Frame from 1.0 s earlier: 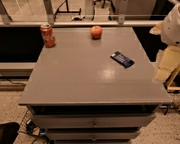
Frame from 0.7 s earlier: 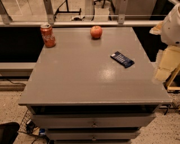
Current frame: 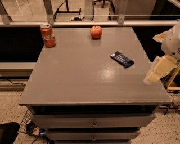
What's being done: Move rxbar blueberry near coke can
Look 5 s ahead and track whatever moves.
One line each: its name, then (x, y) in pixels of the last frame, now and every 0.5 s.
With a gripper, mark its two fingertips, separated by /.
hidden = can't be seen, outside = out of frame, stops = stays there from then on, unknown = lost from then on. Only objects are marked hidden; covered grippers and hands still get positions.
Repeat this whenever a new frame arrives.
robot gripper with yellow fingers: (146, 82)/(154, 38) (135, 77)/(150, 41) (128, 67)/(149, 35) (124, 61)/(148, 32) (121, 62)/(145, 37) (117, 65)/(140, 44) (114, 67)/(136, 47) (113, 69)/(133, 50) (111, 71)/(131, 51) (110, 69)/(129, 52) (112, 64)/(124, 53)

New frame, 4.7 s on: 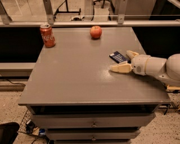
dark blue rxbar blueberry bar: (121, 59) (120, 59) (120, 59) (120, 56) (119, 46) (106, 42) (93, 37) (79, 36) (68, 43) (62, 48) (61, 49)
robot gripper with yellow fingers: (110, 68)/(127, 52) (114, 62)/(122, 53) (115, 60)/(120, 54) (115, 57)/(120, 50) (114, 48)/(119, 40) (101, 43)/(106, 36) (88, 39)/(93, 31) (75, 38)/(79, 30) (64, 45)/(67, 38) (57, 50)/(60, 42) (56, 50)/(59, 43)

